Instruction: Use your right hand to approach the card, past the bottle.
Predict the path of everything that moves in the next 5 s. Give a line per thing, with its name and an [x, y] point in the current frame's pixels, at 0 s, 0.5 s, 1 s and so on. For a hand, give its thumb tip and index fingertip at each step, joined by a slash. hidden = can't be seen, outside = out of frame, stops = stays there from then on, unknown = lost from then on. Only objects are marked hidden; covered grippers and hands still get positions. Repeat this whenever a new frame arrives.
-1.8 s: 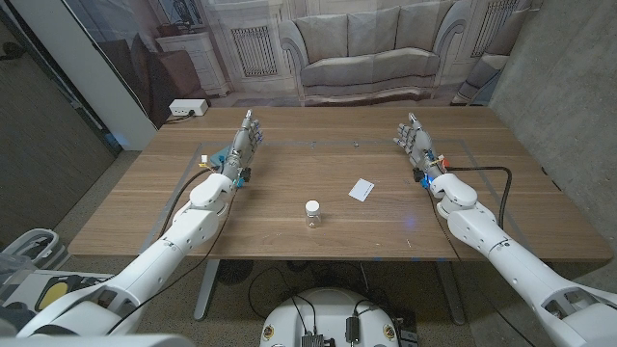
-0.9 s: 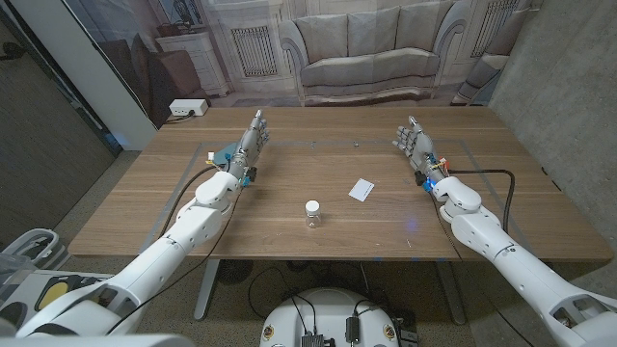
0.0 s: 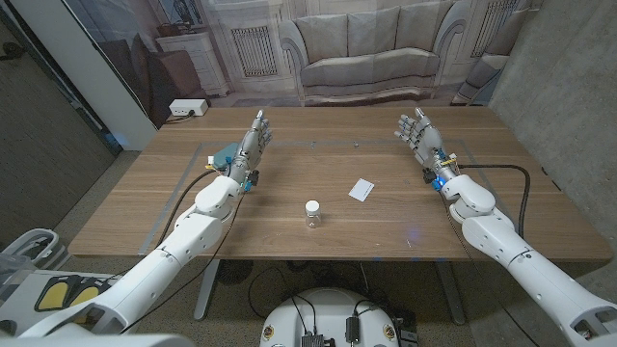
left robot hand: [261, 111]/[267, 120] [255, 112]/[262, 120] [251, 114]/[259, 121] [250, 117]/[259, 123] [251, 116]/[260, 123] [252, 115]/[261, 122] [253, 115]/[262, 121] [254, 115]/[263, 121] [255, 114]/[264, 120] [252, 115]/[261, 120] [249, 116]/[258, 122]
right robot hand: [417, 109]/[402, 116] [418, 110]/[403, 116] [417, 109]/[401, 115] [415, 108]/[399, 111] [413, 105]/[395, 107] [409, 104]/[391, 105] [405, 105]/[389, 103] [398, 106]/[387, 103] [392, 108]/[383, 104] [388, 111]/[380, 102] [380, 116]/[375, 102]

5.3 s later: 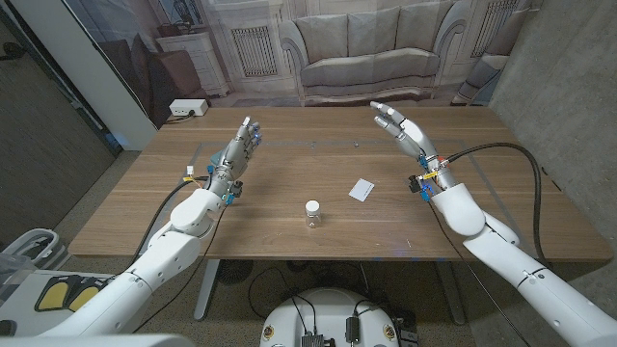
right robot hand: [375, 119]/[371, 103] [369, 123]/[367, 105] [363, 129]/[362, 108] [356, 135]/[357, 112] [351, 141]/[352, 116] [346, 146]/[348, 121] [342, 151]/[344, 126] [339, 155]/[341, 131] [337, 159]/[340, 135] [336, 164]/[338, 139] [333, 167]/[336, 143]

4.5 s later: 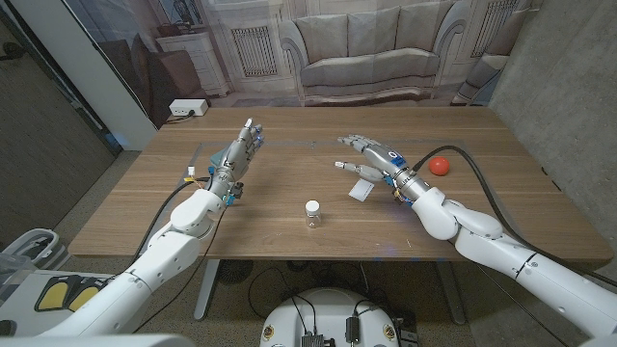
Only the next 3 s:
right robot hand: [335, 164]/[338, 140] [333, 168]/[336, 144] [331, 172]/[334, 147] [331, 176]/[334, 152] [331, 181]/[336, 157] [332, 185]/[339, 162] [333, 187]/[340, 165]

